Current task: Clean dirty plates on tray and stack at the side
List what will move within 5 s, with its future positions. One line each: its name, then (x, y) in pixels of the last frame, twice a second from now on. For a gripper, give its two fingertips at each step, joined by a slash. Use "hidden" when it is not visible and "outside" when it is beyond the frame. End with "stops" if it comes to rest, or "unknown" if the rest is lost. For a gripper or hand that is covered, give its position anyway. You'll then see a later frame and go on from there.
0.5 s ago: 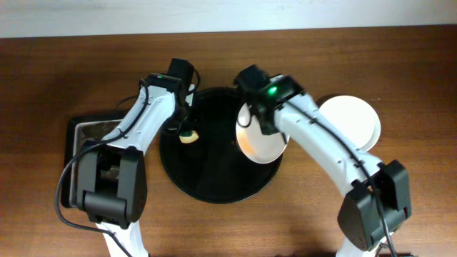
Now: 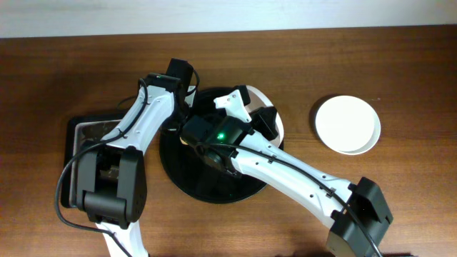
white plate: (256, 117) (293, 110) (329, 103) (346, 123) stops
green and yellow sponge: (189, 131) (189, 131) (189, 131) (191, 131) (96, 145) (103, 154) stops
robot's left gripper: (191, 129)/(191, 129) (191, 128)/(191, 128) (191, 127)/(191, 127) (193, 128)/(193, 128) (91, 141)/(91, 141) (95, 117)/(137, 111) (95, 117)/(138, 112) (95, 117)/(138, 112) (108, 110)/(151, 111) (121, 162)/(159, 164) (120, 162)/(159, 163)
robot's right gripper: (274, 110)/(274, 110) (275, 109)/(275, 109) (363, 106)/(363, 107) (372, 127)/(381, 134) (320, 106)/(337, 109) (294, 120)/(331, 109) (333, 156)/(381, 136) (314, 160)/(351, 154) stops

